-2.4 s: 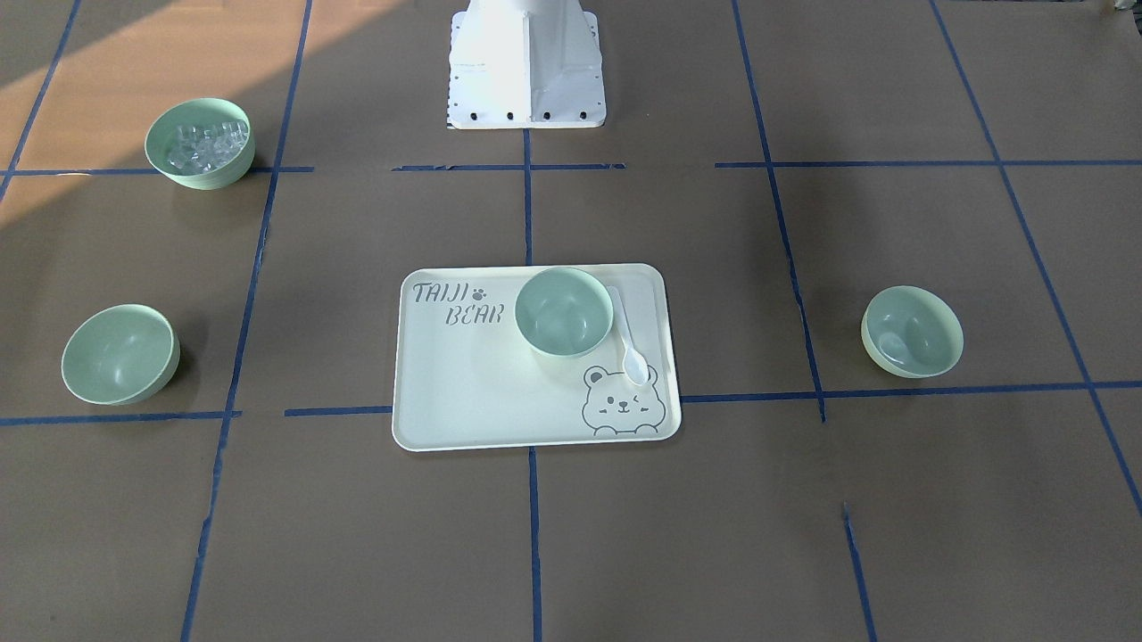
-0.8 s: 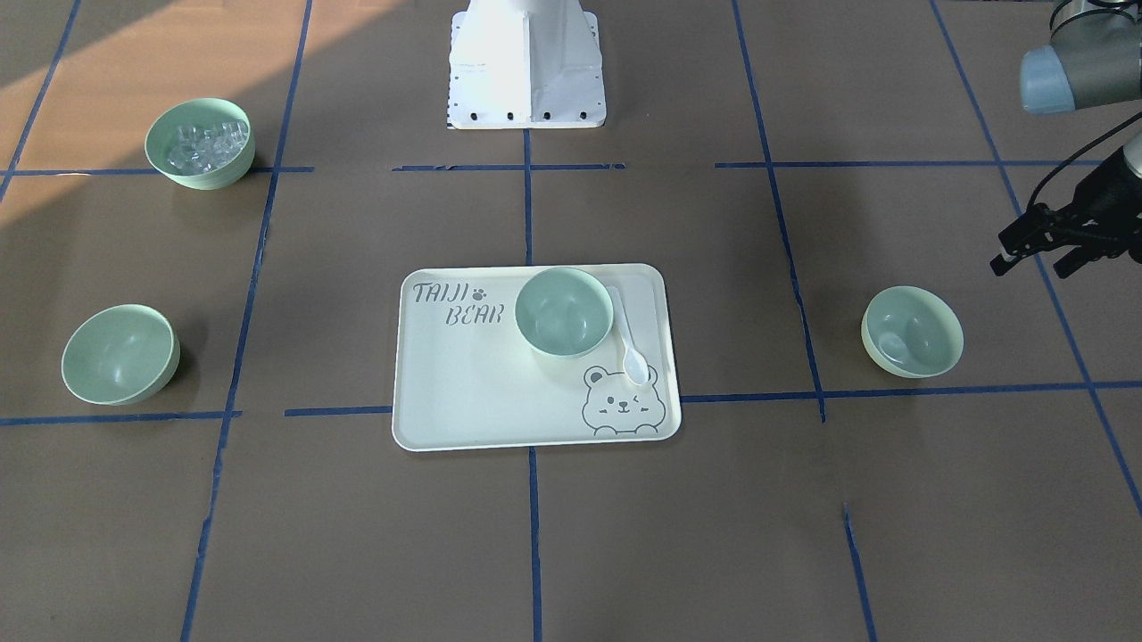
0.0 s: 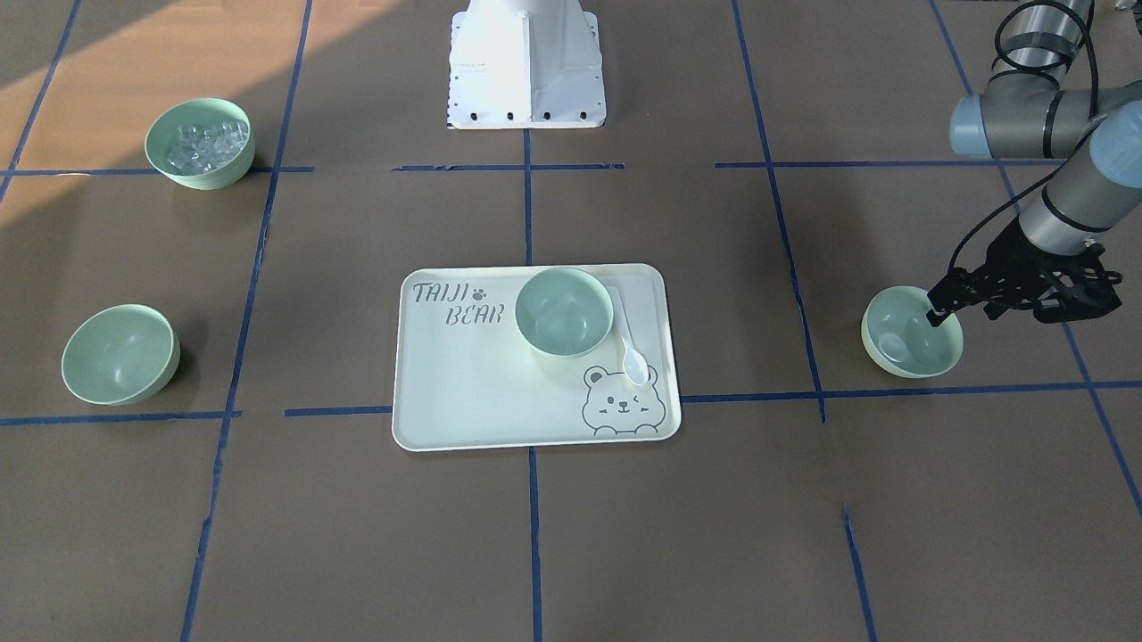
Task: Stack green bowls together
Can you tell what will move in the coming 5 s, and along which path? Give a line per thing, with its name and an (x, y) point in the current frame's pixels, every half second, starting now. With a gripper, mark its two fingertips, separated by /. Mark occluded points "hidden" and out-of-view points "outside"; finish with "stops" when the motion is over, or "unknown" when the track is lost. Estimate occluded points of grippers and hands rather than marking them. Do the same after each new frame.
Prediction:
empty green bowl: (912, 332) (912, 332) (912, 332) (912, 332) (900, 311) (881, 301) (856, 307) (813, 311) (695, 305) (576, 300) (563, 298)
empty green bowl: (120, 355) (120, 355) (120, 355) (120, 355) (120, 355) (120, 355) (120, 355) (122, 354) (132, 352) (142, 350) (148, 353)
robot's left gripper: (986, 314)/(931, 320) (984, 331)/(936, 336) (968, 331)/(928, 335) (948, 331)/(944, 332) (933, 309)/(931, 309) (920, 295)/(917, 296) (897, 300)/(894, 301) (852, 305)/(850, 306) (715, 297)/(713, 298) (618, 295)/(616, 295) (599, 288)/(596, 288)
robot's right gripper: outside outside outside outside (16, 341)/outside (75, 352)/(10, 358) (103, 358)/(44, 363) (99, 358)/(83, 360) (100, 353)/(97, 354) (106, 361)/(104, 361) (113, 365)/(110, 366)

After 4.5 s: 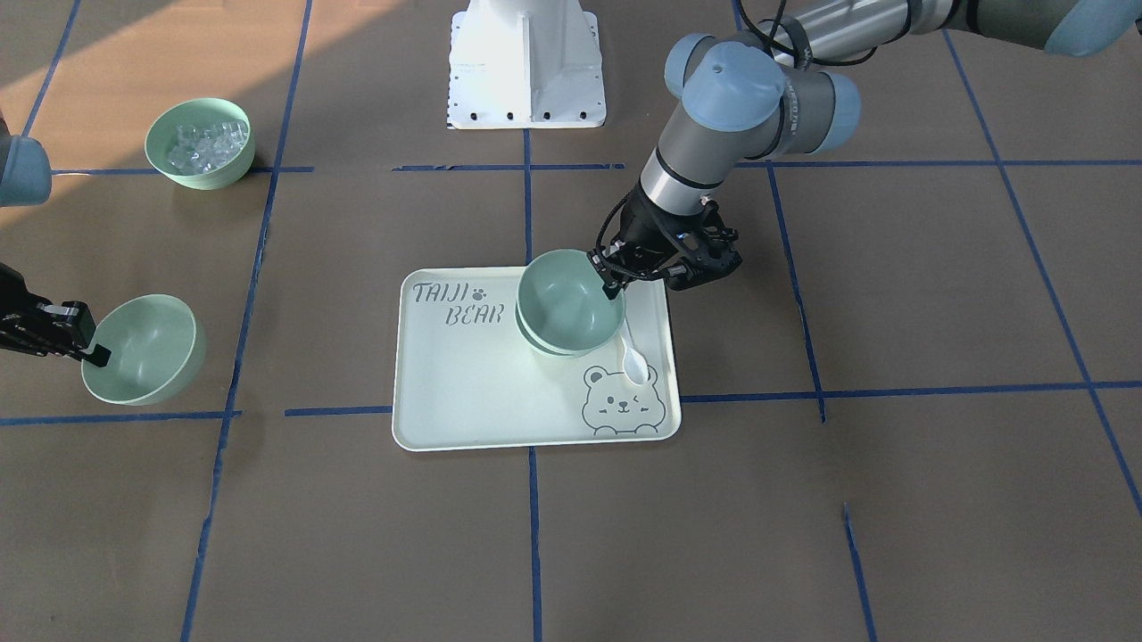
empty green bowl: (143, 350) (148, 353) (150, 355) (191, 349) (283, 337) (375, 325) (450, 314) (494, 306) (538, 297) (561, 295) (562, 301)
robot's left gripper: (615, 294)/(613, 294) (599, 288)/(596, 288) (604, 290)/(601, 291) (612, 289)/(595, 293) (640, 281)/(588, 295) (704, 290)/(642, 302) (791, 302)/(724, 311) (896, 321)/(824, 326) (1017, 331)/(938, 332) (1067, 330)/(985, 329) (1072, 329)/(991, 328)
robot's right gripper: (107, 361)/(104, 362) (113, 366)/(110, 366) (114, 366)/(111, 366) (116, 367)/(114, 367) (161, 369)/(158, 370) (300, 346)/(298, 347) (428, 327)/(425, 327) (493, 307)/(490, 308) (512, 303)/(509, 304) (527, 310)/(520, 312) (541, 311)/(482, 323)

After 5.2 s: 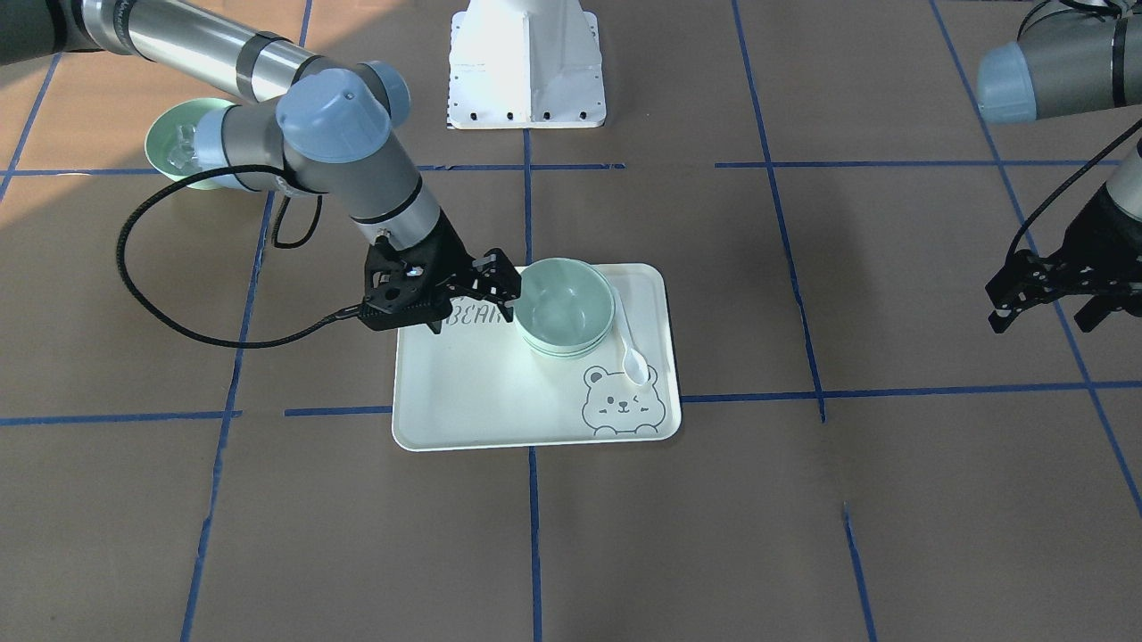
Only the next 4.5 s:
robot's left gripper: (1079, 327)/(999, 327) (1140, 308)/(1059, 305) outside outside outside outside stops
robot's right gripper: (504, 319)/(438, 329) (328, 302)/(251, 317) (84, 301)/outside outside outside outside outside outside outside outside

